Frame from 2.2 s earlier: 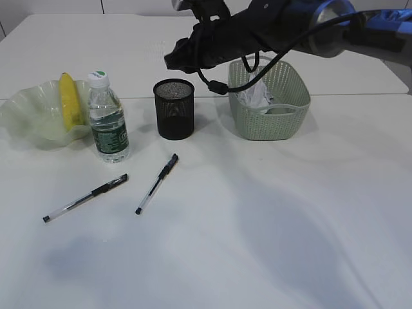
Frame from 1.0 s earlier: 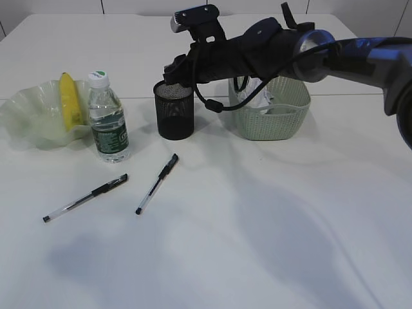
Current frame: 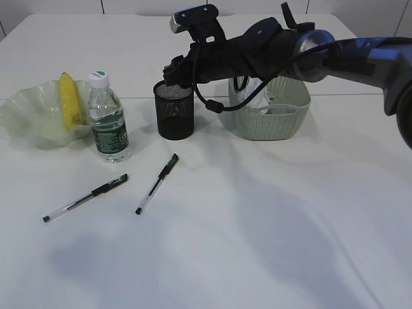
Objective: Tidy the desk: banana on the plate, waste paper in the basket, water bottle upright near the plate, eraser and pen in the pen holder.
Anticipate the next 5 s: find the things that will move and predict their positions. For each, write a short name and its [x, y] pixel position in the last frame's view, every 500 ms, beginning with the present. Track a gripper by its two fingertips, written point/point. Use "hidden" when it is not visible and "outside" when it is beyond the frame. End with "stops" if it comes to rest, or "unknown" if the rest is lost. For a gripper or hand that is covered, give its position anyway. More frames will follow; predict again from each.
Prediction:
robot's right gripper: [166, 75]/[179, 69] [165, 75]/[180, 69] [166, 64]/[182, 58] [198, 81]/[217, 78] [204, 96]/[227, 98] [173, 111]/[197, 115] [150, 142]/[172, 149] [147, 151]/[167, 158] [151, 165]/[170, 172] [152, 171]/[170, 178] [158, 180]/[177, 186]

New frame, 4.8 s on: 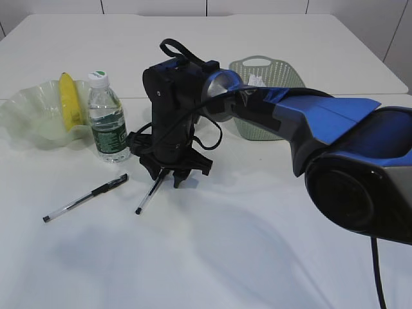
clear pen with black cap: [156, 184] [161, 187] [165, 188] [169, 189] [170, 172] [171, 147] [186, 108] [202, 68] [203, 42] [193, 46] [199, 36]
robot's right gripper: [155, 178]/[174, 184] [161, 182]/[180, 187] [168, 184]/[174, 186] [170, 184]/[172, 185] [166, 163]/[168, 163] [167, 145]/[169, 144] [195, 98]/[197, 97] [221, 64]/[223, 63] [196, 39]/[198, 39] [191, 47]/[192, 46] [200, 12]/[202, 12]

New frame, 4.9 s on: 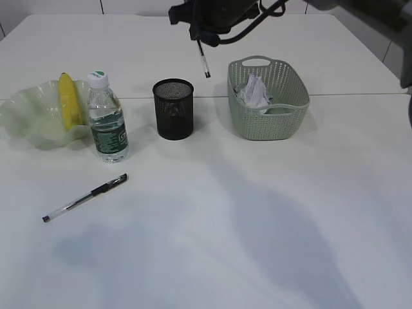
clear pen with black cap: [198, 39] [203, 26] [209, 13] [214, 1] [206, 12] [198, 24] [190, 35] [185, 41] [181, 46] [177, 51] [177, 51]
robot's right gripper: [196, 31]/[198, 30] outside outside outside [189, 17]/[191, 16] [185, 24]/[187, 23] [185, 23]/[187, 23] [177, 31]/[179, 30] [171, 47]/[172, 47] [177, 52]/[179, 52] [178, 54]/[180, 53]

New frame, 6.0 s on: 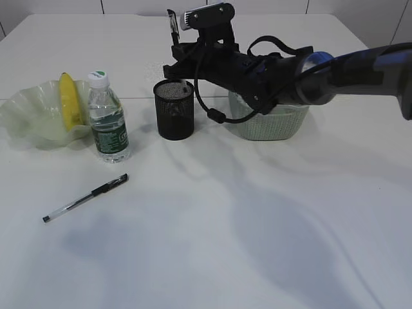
clear pen with black cap: [178, 50] [174, 69] [169, 88] [166, 103] stops
robot's left gripper: outside outside outside outside outside outside outside outside/[20, 155] [58, 132]/[78, 149] [76, 156]/[91, 173] [52, 151]/[69, 167]
robot's right gripper: [174, 54]/[176, 53] [173, 67]/[175, 67] [169, 68]/[176, 65] [166, 65]/[179, 60] [224, 57]/[239, 51] [243, 92]/[256, 86] [246, 103]/[260, 98] [283, 187]/[297, 180] [285, 182]/[298, 175] [285, 182]/[298, 175] [283, 179]/[296, 172]

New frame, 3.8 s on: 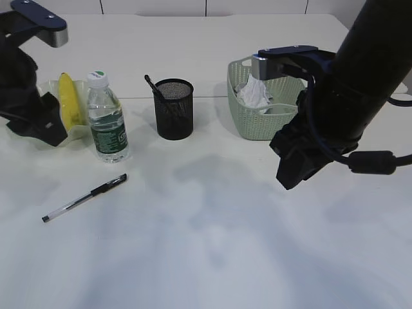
clear pen with black cap: [86, 198] [86, 198] [86, 198] [86, 198] [86, 198] [86, 198] [86, 198] [86, 198] [86, 198] [86, 199] [91, 204]
robot's left gripper: [40, 121]/[61, 139] [73, 148]/[90, 165] [66, 156]/[81, 173] [38, 188]/[54, 206] [42, 180]/[57, 198] [55, 197]/[68, 214] [57, 198]/[70, 215] [59, 206]/[72, 222] [60, 210]/[73, 226] [63, 217]/[69, 225] [65, 225]/[67, 227]
robot's right gripper: [285, 184]/[298, 177] [285, 182]/[298, 175] [284, 180]/[297, 173] [282, 179]/[296, 172] [282, 179]/[295, 171] [281, 179]/[295, 172] [280, 179]/[293, 172] stops

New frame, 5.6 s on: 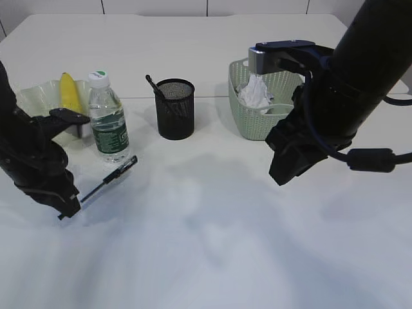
clear pen with black cap: [98, 188] [109, 139] [125, 106] [136, 75] [142, 63] [145, 57] [145, 57] [145, 57] [145, 54] stops
robot's left gripper: [75, 213]/[77, 214] [92, 169]/[94, 170] [113, 147]/[115, 148] [120, 117]/[122, 117] [131, 105]/[132, 106] [133, 103]/[135, 103] [133, 103]/[135, 103] [133, 103]/[135, 103] [133, 99]/[135, 99] stops
robot's right gripper: [277, 179]/[290, 172] [253, 165]/[265, 159] [190, 103]/[206, 106] [167, 23]/[183, 37] [158, 27]/[173, 41] [145, 24]/[161, 41] [140, 16]/[155, 35] [137, 17]/[149, 32] [137, 17]/[149, 31] [141, 22]/[146, 28] [141, 22]/[146, 28]

